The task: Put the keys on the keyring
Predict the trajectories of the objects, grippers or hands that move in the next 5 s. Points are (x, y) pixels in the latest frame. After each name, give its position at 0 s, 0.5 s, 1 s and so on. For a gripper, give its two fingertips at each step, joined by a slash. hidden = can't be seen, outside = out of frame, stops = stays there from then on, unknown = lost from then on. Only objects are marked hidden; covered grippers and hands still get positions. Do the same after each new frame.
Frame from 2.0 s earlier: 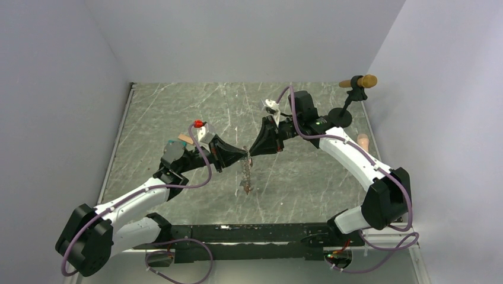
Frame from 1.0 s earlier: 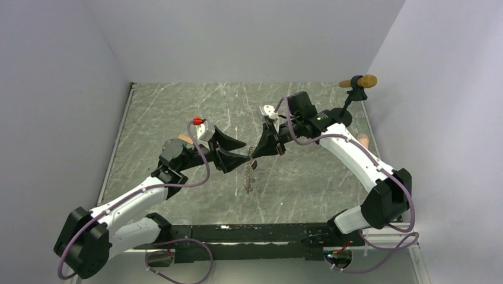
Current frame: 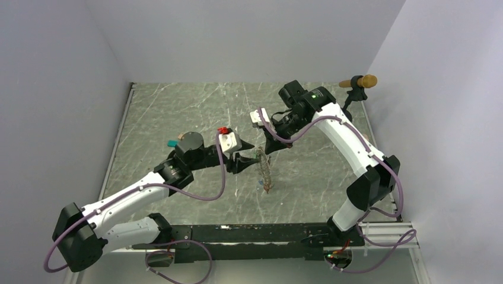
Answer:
large metal keyring with keys: (265, 169) (264, 168) (265, 168) (264, 168) (256, 167) (259, 161) stops
robot's left gripper: (254, 147)/(258, 160) (262, 152)/(265, 160) (265, 152)/(265, 153) (265, 153)/(265, 153) (254, 151)/(254, 151) (255, 145)/(255, 145) (254, 143)/(254, 143) stops
robot's right gripper: (266, 153)/(266, 153) (265, 153)/(265, 153) (266, 153)/(266, 153) (266, 155)/(265, 152) (272, 154)/(269, 140) (263, 145)/(263, 135) (259, 144)/(259, 136) (257, 142)/(258, 138) (256, 142)/(256, 142) (255, 144)/(255, 144) (255, 146)/(255, 146)

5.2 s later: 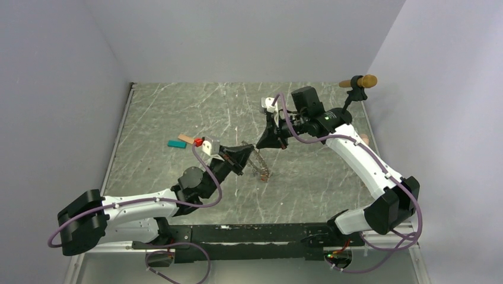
large metal keyring with keys: (256, 160) (258, 163) (258, 167) (266, 178) (271, 177) (264, 181) (263, 180) (269, 181) (266, 179) stops
robot's left gripper: (253, 145)/(253, 145) (249, 147)/(252, 148) (243, 150)/(252, 164) (252, 146)/(254, 161) (263, 158)/(264, 168) (266, 159)/(267, 167) (267, 163)/(268, 166) (269, 166)/(269, 166) (262, 163)/(262, 163) stops
robot's right gripper: (257, 146)/(257, 146) (260, 147)/(260, 147) (264, 152)/(264, 152) (270, 162)/(270, 162) (270, 162)/(270, 162) (270, 162)/(270, 162) (270, 163)/(270, 163) (270, 163)/(270, 163) (268, 163)/(268, 163) (268, 163)/(268, 163) (269, 158)/(269, 158)

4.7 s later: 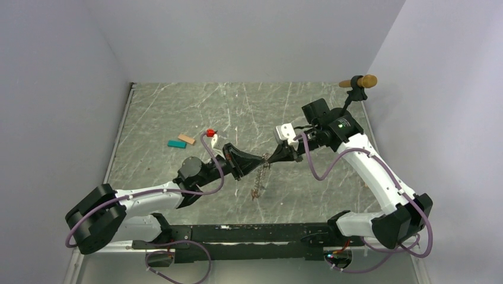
large metal keyring with keys: (261, 176) (268, 176) (270, 180) (272, 180) (272, 181) (274, 181) (269, 180) (270, 180) (278, 180) (271, 177) (272, 178)
robot's left gripper: (264, 158)/(264, 158) (259, 159)/(263, 167) (261, 153)/(266, 170) (267, 160)/(268, 170) (272, 163)/(272, 169) (274, 166)/(274, 166) (266, 163)/(266, 163) (270, 158)/(270, 158) (259, 149)/(264, 160) (263, 154)/(268, 169) (270, 158)/(273, 171)
robot's right gripper: (268, 162)/(268, 162) (271, 159)/(271, 159) (274, 162)/(274, 162) (275, 163)/(275, 163) (275, 163)/(275, 163) (275, 163)/(275, 163) (272, 163)/(272, 163) (272, 165)/(272, 165) (276, 162)/(276, 162) stops

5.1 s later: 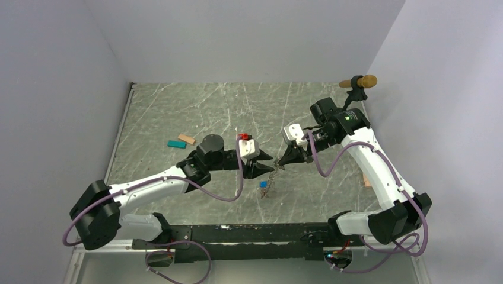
large metal keyring with keys: (272, 178) (277, 184) (274, 182) (276, 182) (275, 181) (267, 177) (265, 174) (268, 175) (268, 174) (263, 169) (239, 153)
robot's left gripper: (273, 159)/(274, 169) (278, 163)/(278, 166) (278, 166)/(278, 168) (279, 168)/(279, 168) (273, 164)/(273, 164) (269, 163)/(269, 163) (272, 160)/(272, 160) (272, 158)/(272, 158) (272, 162)/(272, 162) (264, 155)/(264, 155) (242, 127)/(242, 127)
robot's right gripper: (279, 164)/(279, 164) (279, 164)/(279, 164) (279, 164)/(279, 164) (279, 163)/(279, 163) (279, 162)/(279, 162) (277, 164)/(277, 164) (277, 167)/(277, 167) (278, 164)/(278, 164) (278, 163)/(278, 163) (289, 162)/(288, 142) (295, 162)/(299, 142)

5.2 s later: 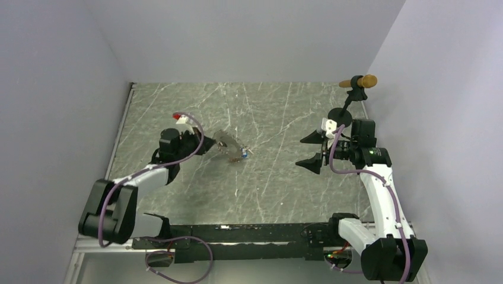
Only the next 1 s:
large metal keyring with keys: (228, 145) (210, 153) (209, 153)
robot's left gripper: (215, 140)/(215, 140) (178, 135)/(198, 136) (165, 140)/(188, 145)
robot's right gripper: (296, 162)/(300, 141) (299, 161)/(305, 140) (307, 138)/(321, 124)

